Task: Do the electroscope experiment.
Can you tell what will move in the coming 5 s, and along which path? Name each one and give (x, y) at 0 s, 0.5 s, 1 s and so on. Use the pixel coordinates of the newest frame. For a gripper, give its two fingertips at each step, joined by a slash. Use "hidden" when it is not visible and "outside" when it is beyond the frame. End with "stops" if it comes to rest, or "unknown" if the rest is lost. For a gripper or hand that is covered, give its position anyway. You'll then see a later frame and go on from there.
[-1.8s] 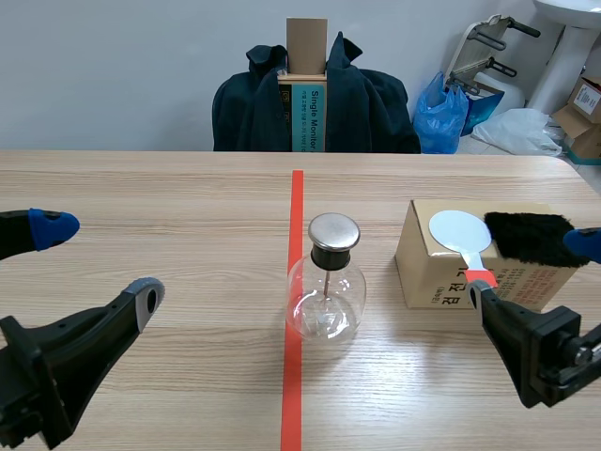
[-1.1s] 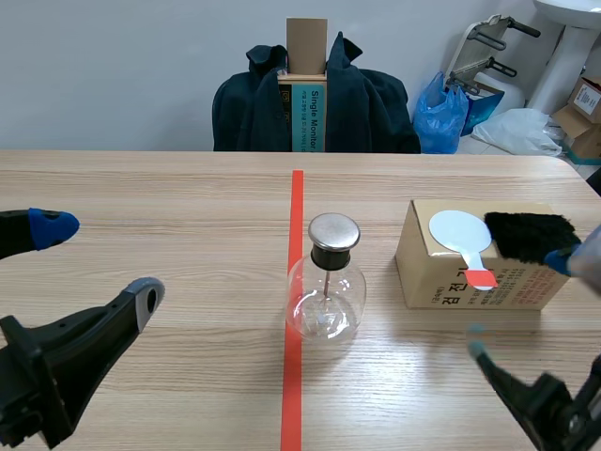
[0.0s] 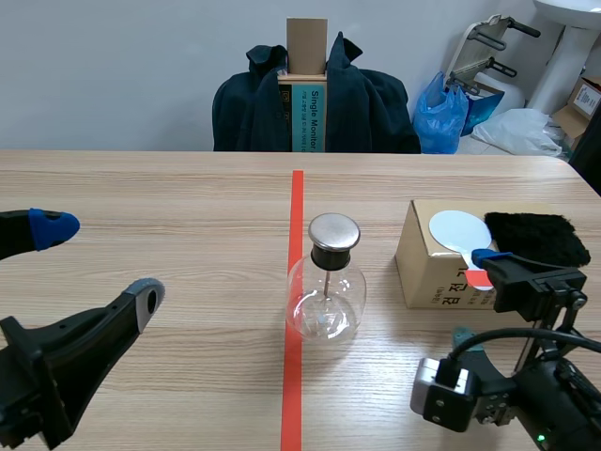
white round paddle with red-taped handle: (465, 242) (465, 242) (465, 242) (465, 241) (486, 210) (556, 106) hidden hidden hidden (471, 54) (426, 100)
robot's left gripper: (73, 230)/(149, 282) (73, 230)/(149, 282) (73, 230)/(149, 282) (73, 230)/(149, 282) (73, 230)/(149, 282) (92, 246)/(138, 283) (185, 267)/(185, 267) (252, 296)/(252, 296) (267, 295)/(267, 295) stops
robot's right gripper: (460, 326)/(483, 256) (458, 296)/(485, 226) (463, 295)/(484, 232) (473, 268)/(474, 263) (490, 256)/(490, 255) (582, 119)/(583, 118) outside outside outside (499, 80)/(500, 78) (453, 129)/(453, 127)

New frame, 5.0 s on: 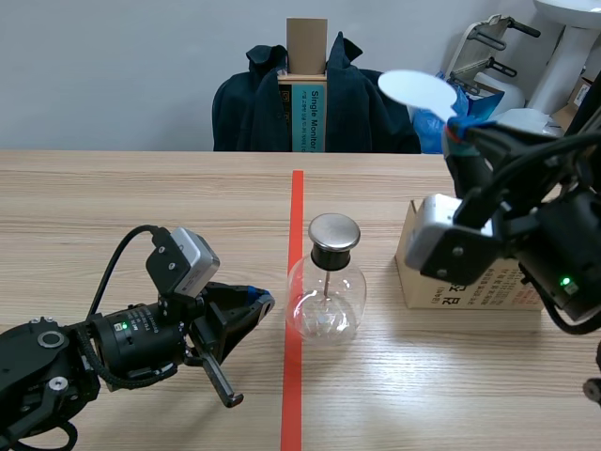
white round paddle with red-taped handle: (426, 100) (407, 166) (372, 200) (347, 216) (343, 224) (362, 214) (386, 200) (391, 195) (359, 213) (342, 224) (379, 206)
robot's right gripper: (453, 129)/(453, 127) (437, 219)/(437, 218) (404, 225)/(404, 223) (384, 242)/(384, 241) (384, 254)/(384, 253) (406, 234)/(406, 233) (452, 209)/(453, 208) (420, 224)/(421, 223) (385, 252)/(386, 250) (383, 254)/(383, 253) (408, 232)/(408, 231)

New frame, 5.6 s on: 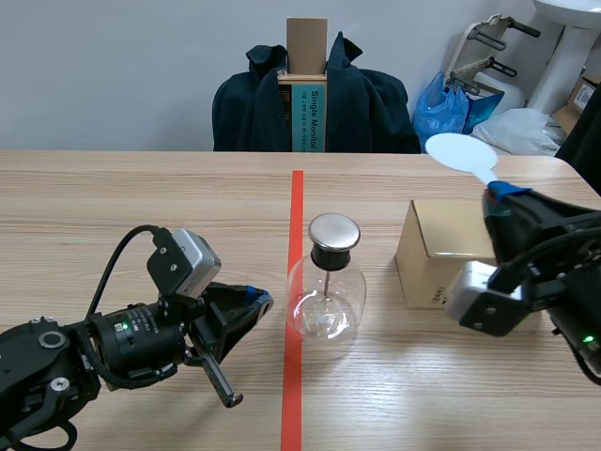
white round paddle with red-taped handle: (470, 163) hidden hidden hidden hidden (598, 150) (536, 229) (556, 252) (570, 255) (550, 254) (543, 254)
robot's left gripper: (266, 300)/(266, 300) (266, 300)/(266, 300) (266, 300)/(266, 300) (194, 283)/(194, 283) (132, 246)/(181, 350) (134, 247)/(182, 350) (134, 252)/(182, 355) stops
robot's right gripper: (500, 186)/(501, 185) outside outside outside outside outside (557, 254)/(558, 253) (570, 285)/(571, 284) (581, 289)/(582, 288) (534, 296)/(535, 295) (580, 294)/(581, 293)

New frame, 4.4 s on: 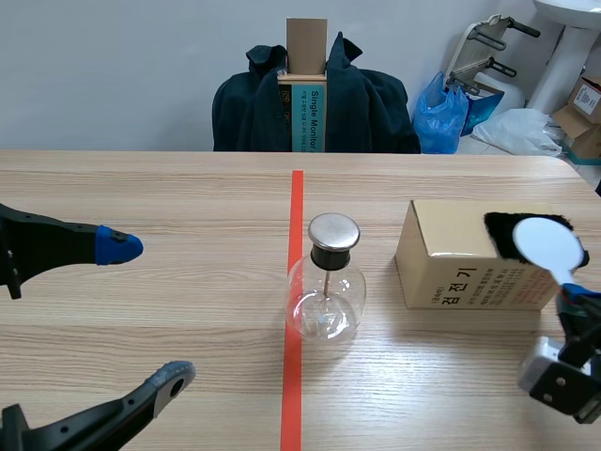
white round paddle with red-taped handle: (553, 255) (535, 254) (574, 256) (549, 251) (537, 248) (554, 249) (542, 248) hidden hidden hidden (510, 2)
robot's left gripper: (134, 252)/(182, 355) (134, 252)/(182, 355) (134, 252)/(182, 355) (134, 252)/(182, 355) (134, 252)/(182, 355) (134, 252)/(182, 355) (134, 252)/(182, 355) (136, 262)/(186, 360) (145, 282)/(182, 346) (263, 308)/(263, 308) (265, 304)/(265, 304)
robot's right gripper: (563, 292)/(563, 291) (554, 293)/(555, 292) (579, 292)/(580, 291) (541, 289)/(542, 288) (576, 287)/(577, 286) (561, 286)/(562, 284) (560, 284)/(561, 283) outside outside outside outside

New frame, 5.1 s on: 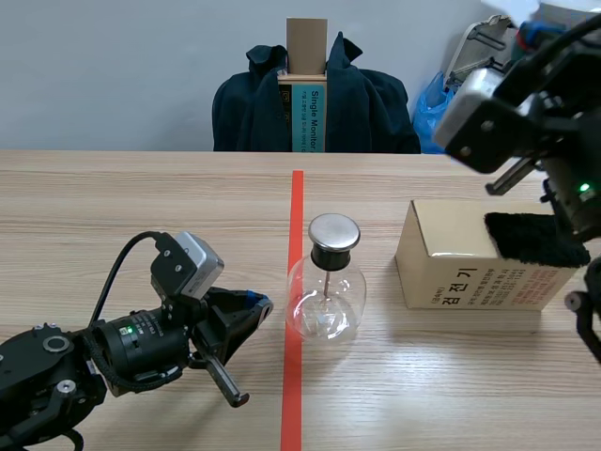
white round paddle with red-taped handle: (510, 2) (436, 137) (414, 188) (399, 194) (367, 202) (343, 213) (337, 219) (364, 214) (418, 208) (395, 214) (354, 223)
robot's right gripper: (522, 34)/(524, 32) (445, 175)/(446, 173) (431, 216)/(432, 215) (424, 221)/(425, 220) (390, 234)/(390, 232) (372, 249)/(373, 248) (367, 254)/(367, 252) (389, 241)/(389, 239) (438, 237)/(438, 236) (425, 241)/(426, 240) (387, 256)/(387, 254)

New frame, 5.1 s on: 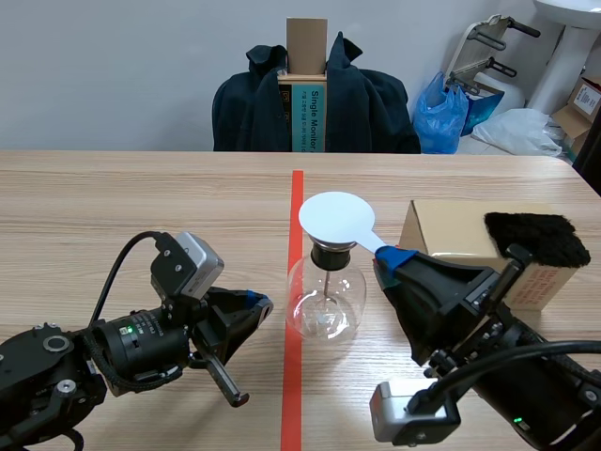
white round paddle with red-taped handle: (347, 225) (338, 229) (364, 217) (401, 205) (439, 196) (389, 210) (356, 224) (356, 224) (360, 222) (365, 219) (368, 218)
robot's right gripper: (383, 259)/(383, 258) (375, 264)/(376, 263) (385, 257)/(385, 256) (435, 232)/(436, 230) (460, 225)/(461, 224) (415, 242)/(416, 240) (389, 256)/(389, 255) (389, 257)/(389, 255) (389, 257)/(389, 255) (389, 257)/(389, 255) (429, 236)/(429, 235)

